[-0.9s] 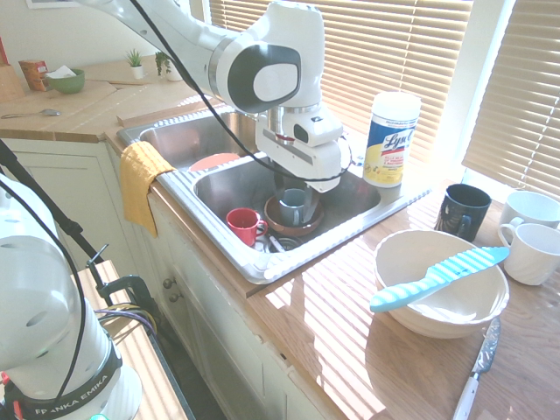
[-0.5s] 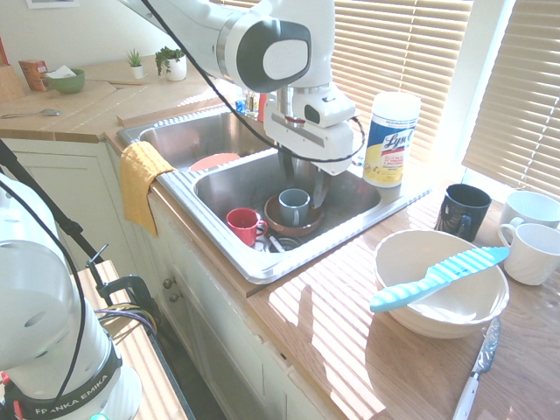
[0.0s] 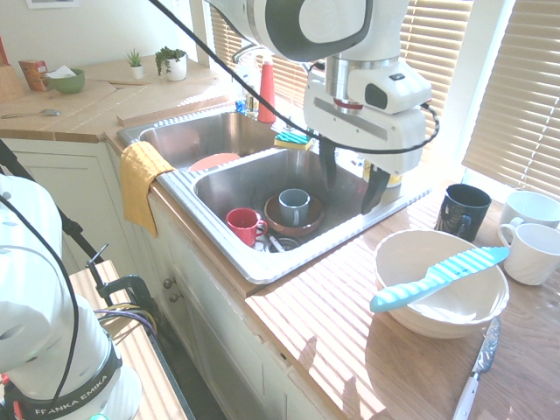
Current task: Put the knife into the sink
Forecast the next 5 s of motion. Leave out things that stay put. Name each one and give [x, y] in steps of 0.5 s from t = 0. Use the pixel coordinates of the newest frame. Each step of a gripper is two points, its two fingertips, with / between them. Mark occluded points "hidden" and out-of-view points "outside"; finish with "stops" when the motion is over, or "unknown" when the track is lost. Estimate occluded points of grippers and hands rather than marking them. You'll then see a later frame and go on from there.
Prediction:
light blue plastic knife: [439, 278] [439, 278] [438, 279] [437, 280] [436, 278] [434, 270] [433, 265] [436, 209] [359, 163] [314, 178] [294, 210]
gripper: [369, 211]/[335, 187] [413, 279]/[371, 244] [433, 310]/[390, 271] [444, 308]/[400, 271] [438, 297]/[403, 268] [432, 288]/[413, 273] [426, 282]/[418, 276] [433, 228]/[425, 223] [366, 169]/[359, 167] [308, 178]/[302, 176] [294, 218]/[289, 216]

